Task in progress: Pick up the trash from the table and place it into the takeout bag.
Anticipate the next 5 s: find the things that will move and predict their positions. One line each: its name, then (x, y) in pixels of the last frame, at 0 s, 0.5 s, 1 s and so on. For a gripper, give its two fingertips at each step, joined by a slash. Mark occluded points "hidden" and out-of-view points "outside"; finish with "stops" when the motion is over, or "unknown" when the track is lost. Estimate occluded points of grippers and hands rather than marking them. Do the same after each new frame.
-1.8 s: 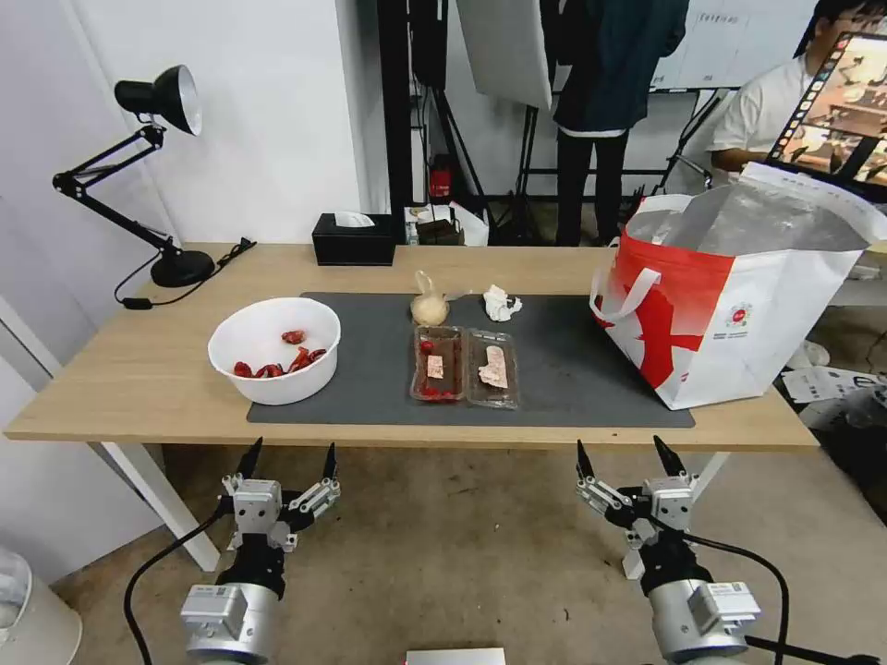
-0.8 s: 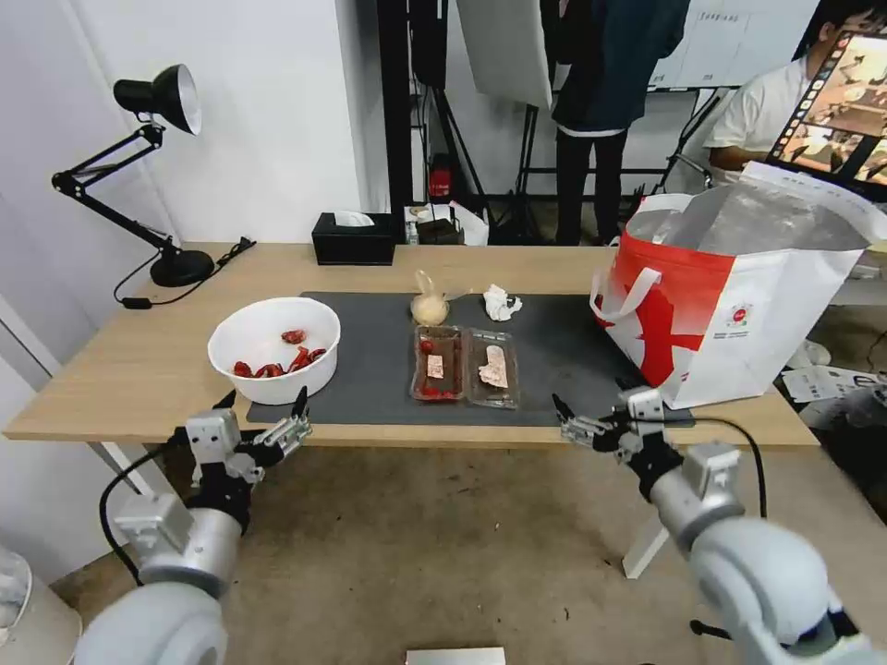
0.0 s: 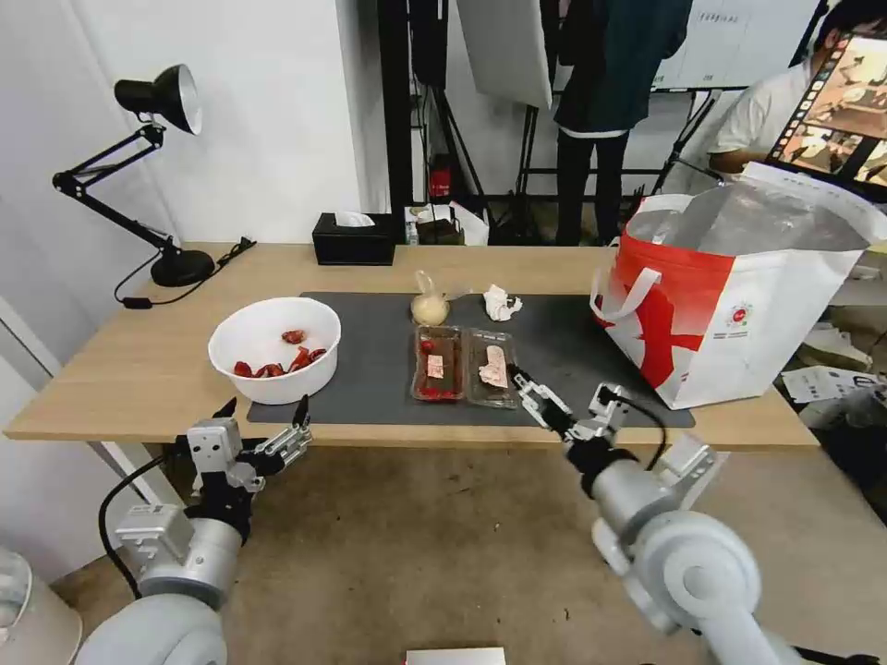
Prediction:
clear plastic clamshell food box: (464, 367) (464, 367) (464, 367) (464, 366) (464, 364) (457, 360) (444, 358) stops
robot's left gripper: (232, 402)/(306, 396) (230, 405)/(305, 400) (229, 408)/(302, 403) (226, 410)/(299, 405) (226, 411)/(298, 406) (225, 412)/(298, 407) (219, 415)/(293, 408) (219, 413)/(293, 407) (254, 408)/(321, 399) (313, 394)/(364, 379) (361, 371)/(405, 353)
robot's right gripper: (552, 393)/(513, 367) (508, 425)/(488, 378) (493, 411)/(470, 365) (476, 410)/(451, 365) (480, 405)/(455, 360) (509, 363)/(479, 326) (444, 351)/(409, 318) (438, 299)/(404, 282) (417, 309)/(408, 320) (426, 328)/(426, 328) (439, 334)/(439, 334)

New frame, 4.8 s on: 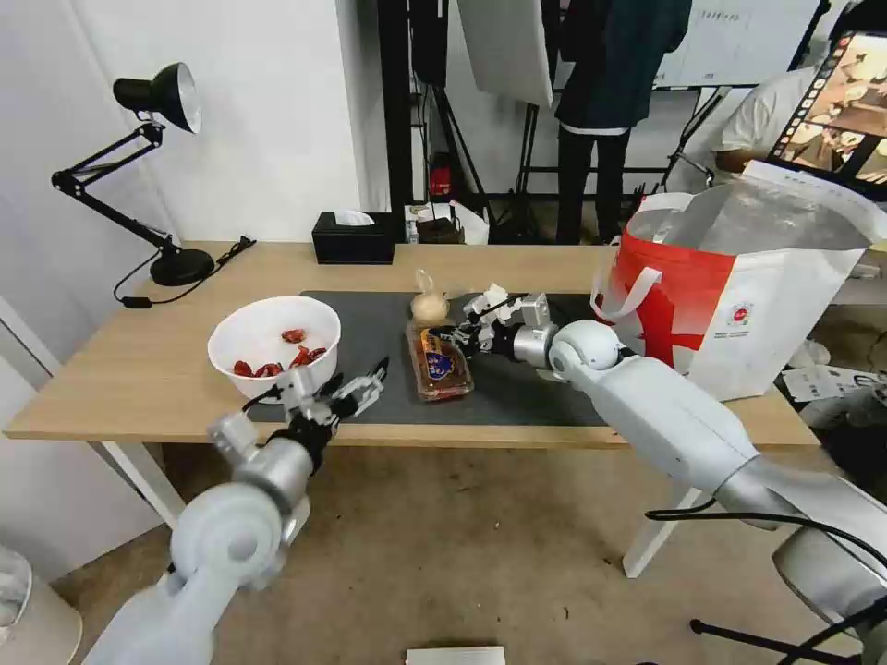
clear plastic clamshell food box: (439, 362) (439, 362) (439, 362) (439, 362) (439, 361) (437, 361) (443, 321) (459, 224) (475, 127) (619, 151) (735, 169)
robot's left gripper: (342, 375)/(388, 357) (371, 373)/(415, 354) (387, 378)/(428, 356) (401, 383)/(441, 360) (408, 387)/(445, 365) (416, 382)/(432, 372) (424, 374)/(424, 374) (404, 328)/(404, 328) (443, 178)/(443, 178) (671, 131)/(671, 132) (684, 183)/(694, 191)
robot's right gripper: (433, 331)/(433, 331) (440, 337)/(440, 337) (445, 344)/(445, 344) (448, 353)/(448, 353) (443, 352)/(443, 352) (438, 353)/(438, 353) (438, 348)/(438, 348) (521, 319)/(504, 318) (614, 390)/(559, 404) (630, 410)/(567, 421) (629, 419)/(566, 431)

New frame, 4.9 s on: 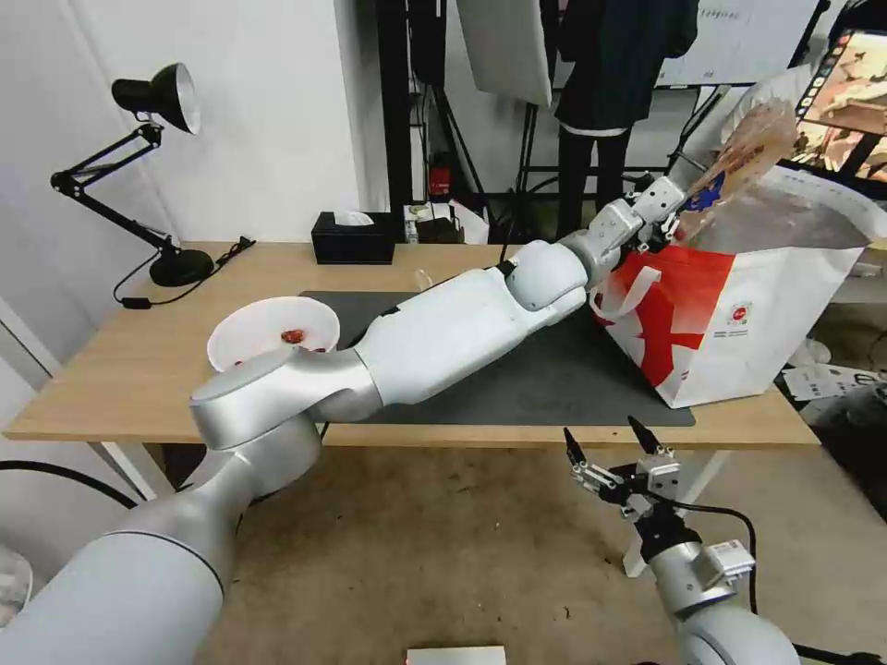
robot's left gripper: (685, 193)/(689, 196) (655, 149)/(697, 174) (469, 231)/(531, 258) (278, 371)/(347, 385) (282, 429)/(349, 439) (284, 426)/(350, 436) (284, 426)/(349, 436) (276, 426)/(342, 433) (258, 433)/(325, 437) stops
robot's right gripper: (630, 419)/(567, 431) (629, 415)/(565, 427) (659, 413)/(592, 419) (656, 415)/(588, 422) (642, 445)/(576, 456) (639, 448)/(574, 460) (627, 444)/(564, 456) (548, 334)/(499, 351) (517, 274)/(471, 279) (507, 288)/(465, 297) (512, 301)/(473, 306)

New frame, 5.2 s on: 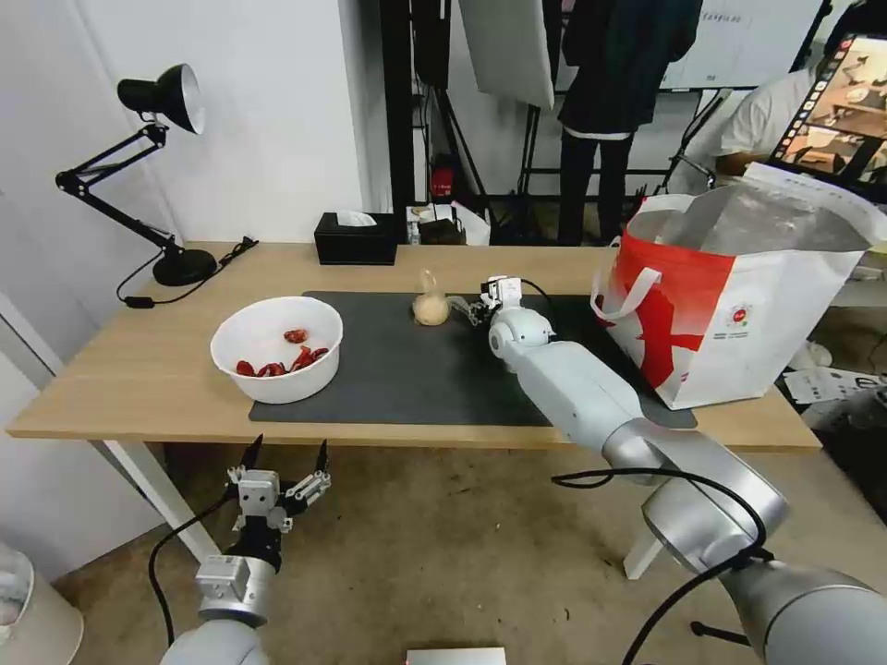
robot's left gripper: (259, 439)/(326, 443) (262, 436)/(329, 441) (263, 434)/(330, 439) (272, 432)/(339, 438) (275, 427)/(343, 435) (274, 422)/(344, 429) (248, 442)/(321, 444) (255, 451)/(327, 454) (259, 453)/(330, 457) (260, 453)/(331, 457) (265, 445)/(335, 451)
robot's right gripper: (506, 304)/(477, 307) (507, 302)/(501, 302) (502, 264)/(502, 264) (758, 178)/(758, 178) (760, 209)/(728, 206) (704, 199)/(638, 200) (645, 361)/(579, 375) (632, 434)/(567, 447) (627, 439)/(562, 451) (620, 435)/(558, 446) (580, 321)/(528, 330)

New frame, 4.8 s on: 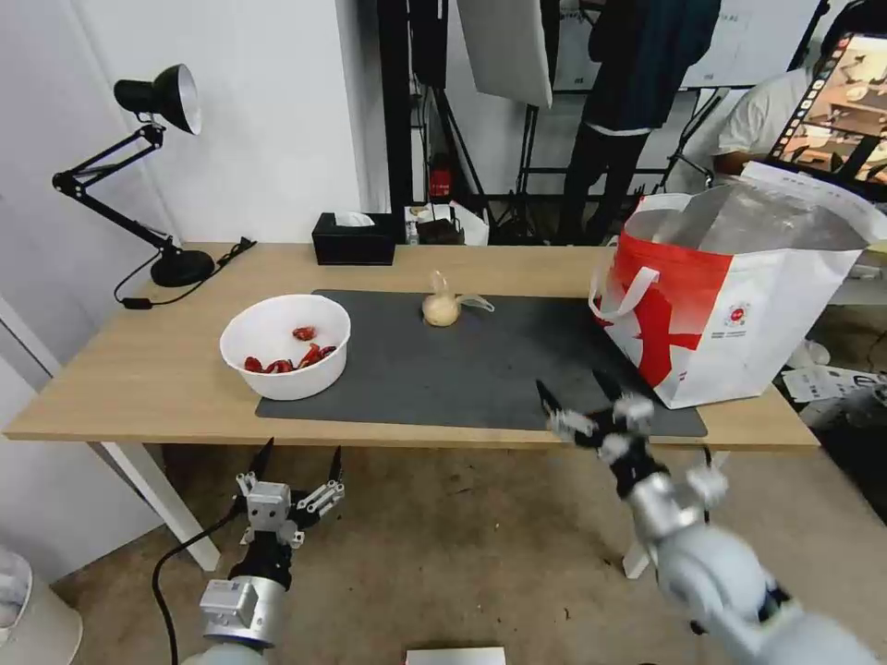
small knotted plastic bag with beige contents: (442, 305) (442, 305) (442, 305) (445, 302) (449, 298) (462, 288) (595, 184) (735, 148) hidden hidden hidden
robot's right gripper: (596, 378)/(541, 391) (536, 280)/(488, 288) (471, 278)/(428, 289) (458, 295)/(419, 307) (451, 306)/(433, 312) (459, 290)/(455, 291) (617, 172)/(611, 174) (739, 161)/(732, 162) (733, 185)/(697, 184) (755, 193)/(681, 192) (714, 181)/(644, 177)

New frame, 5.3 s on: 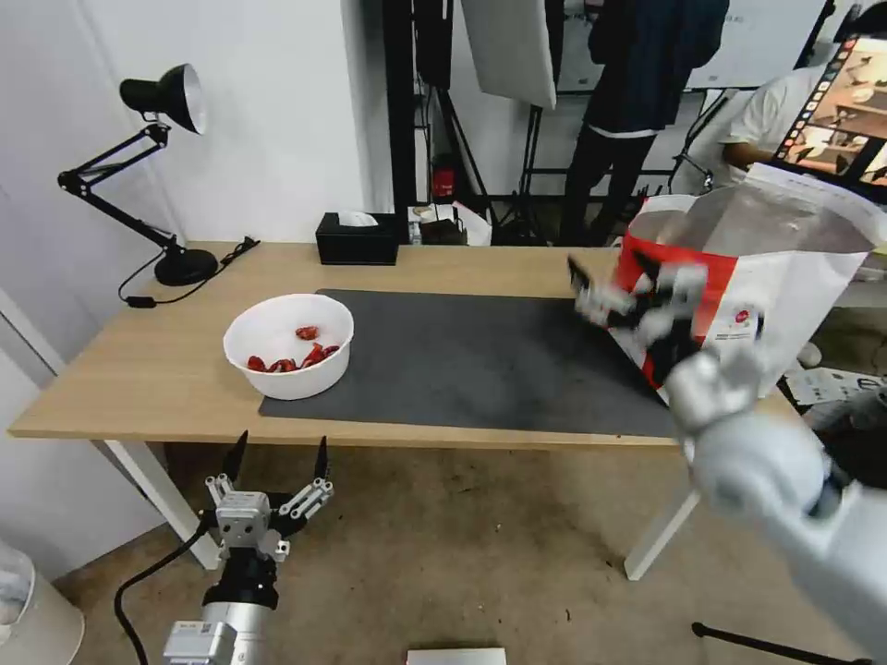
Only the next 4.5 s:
white bowl with red shells: (286, 345) (286, 345) (286, 345) (286, 345) (286, 345) (286, 345) (286, 345) (286, 345) (286, 343) (292, 287)
robot's left gripper: (243, 437)/(325, 440) (250, 453)/(328, 456) (258, 459)/(335, 463) (257, 458)/(333, 462) (178, 372)/(250, 357) (182, 362)/(234, 330) (209, 369)/(256, 338) (227, 371)/(252, 354) (237, 361)/(238, 360) (230, 289)/(230, 289)
robot's right gripper: (638, 244)/(572, 252) (627, 414)/(566, 424) (618, 433)/(557, 443) stops

